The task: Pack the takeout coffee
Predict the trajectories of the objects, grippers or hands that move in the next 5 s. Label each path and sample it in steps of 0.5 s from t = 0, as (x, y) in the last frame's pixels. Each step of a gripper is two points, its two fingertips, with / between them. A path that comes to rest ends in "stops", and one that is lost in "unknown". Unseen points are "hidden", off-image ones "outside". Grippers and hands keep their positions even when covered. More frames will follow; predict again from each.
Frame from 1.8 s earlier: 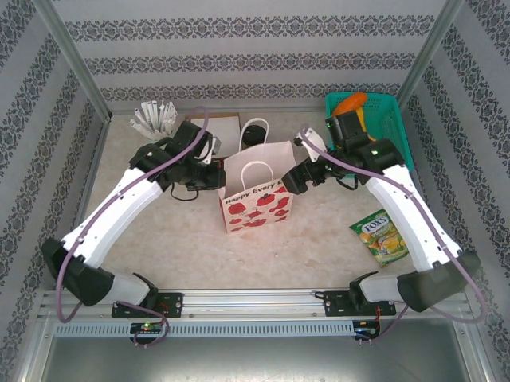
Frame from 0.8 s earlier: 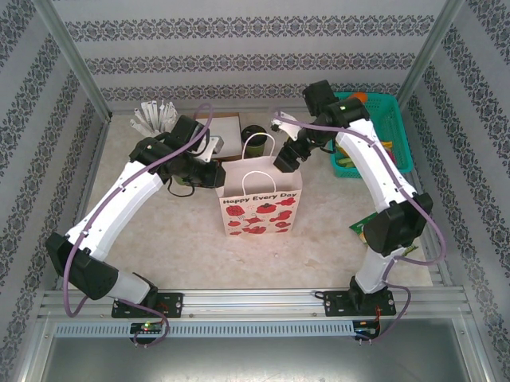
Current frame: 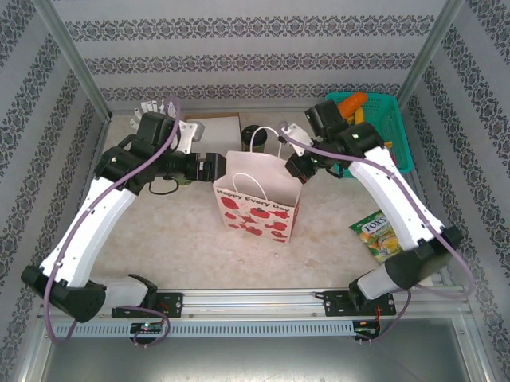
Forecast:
paper bag with red print: (257, 196) (250, 194) (243, 192) (238, 191) stops
robot's left gripper: (199, 164)/(224, 167) (170, 160)/(202, 156) (160, 165)/(192, 158) (159, 181)/(190, 171) (165, 187)/(194, 176) (166, 188)/(194, 175) (168, 189)/(195, 176) (163, 186)/(190, 173) (157, 187)/(184, 172) stops
robot's right gripper: (290, 169)/(290, 169) (286, 183)/(286, 183) (270, 181)/(271, 181) (261, 185)/(263, 185) (245, 182)/(265, 179) (276, 143)/(305, 141) (289, 133)/(316, 136) (255, 132)/(278, 132) (248, 139)/(270, 137) (246, 138)/(269, 136) (244, 137)/(267, 135)

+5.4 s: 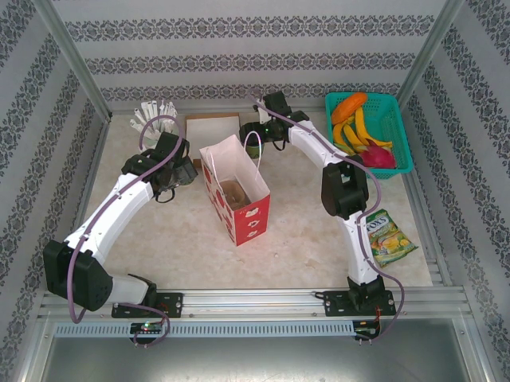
green coffee cup with black lid: (253, 141) (265, 151) (277, 162) (289, 178) (301, 194) (309, 200) stops
robot's left gripper: (158, 185)/(186, 172) (159, 186)/(187, 172) (164, 183)/(192, 170) (168, 175)/(195, 163) (169, 173)/(196, 161) (168, 173)/(195, 161) (167, 173)/(194, 161) (162, 175)/(190, 162) (162, 179)/(190, 167) (161, 181)/(190, 169) (161, 183)/(189, 171)
robot's right gripper: (245, 137)/(265, 135) (251, 141)/(271, 140) (270, 157)/(291, 156) (284, 179)/(306, 178) (294, 194)/(318, 194) (300, 197)/(327, 199) (304, 191)/(331, 193) (305, 195)/(334, 197) (303, 198)/(332, 200) (302, 198)/(330, 199) (301, 196)/(330, 196)

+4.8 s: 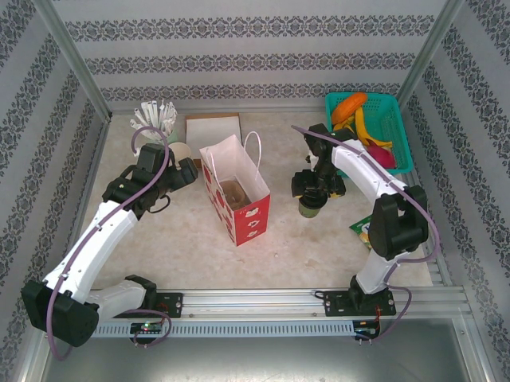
robot's left gripper: (161, 181)/(189, 169) (161, 183)/(189, 171) (162, 184)/(190, 172) (162, 184)/(190, 173) (162, 184)/(191, 173) (162, 185)/(191, 174) (162, 187)/(191, 176) (162, 187)/(191, 176) (162, 185)/(191, 175) (167, 134)/(197, 132) (215, 135)/(232, 147)
robot's right gripper: (300, 197)/(329, 197) (299, 197)/(328, 196) (299, 196)/(328, 196) (301, 194)/(330, 194) (300, 196)/(329, 196) (299, 197)/(328, 197) (299, 201)/(327, 199) (299, 202)/(327, 200) (304, 202)/(329, 200) (309, 201)/(335, 197) (311, 201)/(337, 197)

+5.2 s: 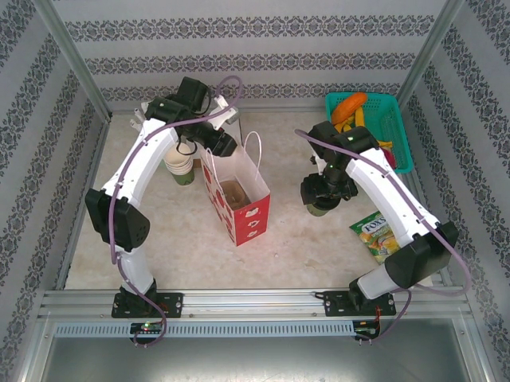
paper bag with red print: (235, 191) (235, 193) (235, 197) (236, 198) (236, 200) (237, 201) (237, 202) (237, 202) (238, 203) (240, 204) (239, 207)
green coffee cup with black lid: (322, 200) (318, 193) (297, 180) (264, 179) (247, 183) (244, 188) (243, 195) (245, 198) stops
brown cardboard cup carrier: (234, 199) (235, 201) (236, 207) (238, 209) (239, 211) (239, 212) (240, 213) (240, 213) (241, 214) (242, 214) hidden
robot's left gripper: (225, 142)/(234, 150) (224, 148)/(225, 149) (219, 156)/(219, 156) (216, 157)/(217, 157) (215, 159)/(215, 159) (215, 160)/(216, 160) (215, 160)/(216, 160) (214, 160)/(224, 162) (203, 164)/(222, 188) (221, 180)/(224, 213) (222, 203)/(222, 204)
robot's right gripper: (312, 202)/(338, 197) (309, 197)/(337, 192) (300, 178)/(328, 172) (264, 182)/(290, 171) (242, 191)/(267, 177) (237, 195)/(261, 181) (234, 204)/(257, 190) (240, 204)/(263, 190) stops

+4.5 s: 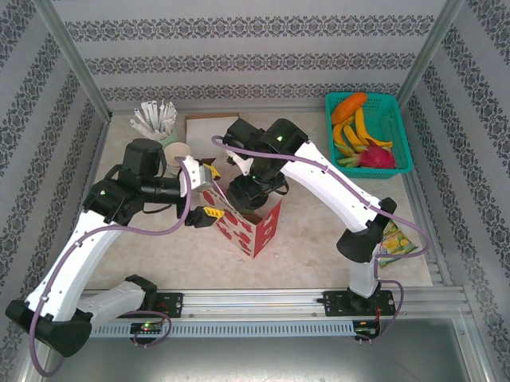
paper bag with red print: (240, 204) (239, 207) (237, 211) (236, 215) (235, 215) (235, 215) (236, 214) stops
green coffee cup with black lid: (246, 197) (246, 199) (245, 201) (245, 203) (245, 203) (245, 203) (246, 202) (247, 203) (247, 205) (246, 208) (248, 211)
robot's left gripper: (220, 180)/(224, 213) (222, 202)/(222, 204) (221, 204)/(221, 205) (211, 177)/(217, 201) (171, 148)/(199, 164) (178, 156)/(206, 164) (194, 175)/(211, 180) (199, 184)/(210, 187) (203, 186)/(204, 186) (206, 178)/(207, 178) (206, 177)/(206, 177)
robot's right gripper: (241, 204)/(265, 190) (242, 203)/(265, 189) (239, 208)/(261, 192) (239, 210)/(259, 194) (239, 211)/(259, 194) (239, 211)/(259, 194) (241, 212)/(260, 193) (244, 213)/(260, 192) (244, 216)/(257, 194) (244, 219)/(256, 197) (247, 224)/(260, 202)

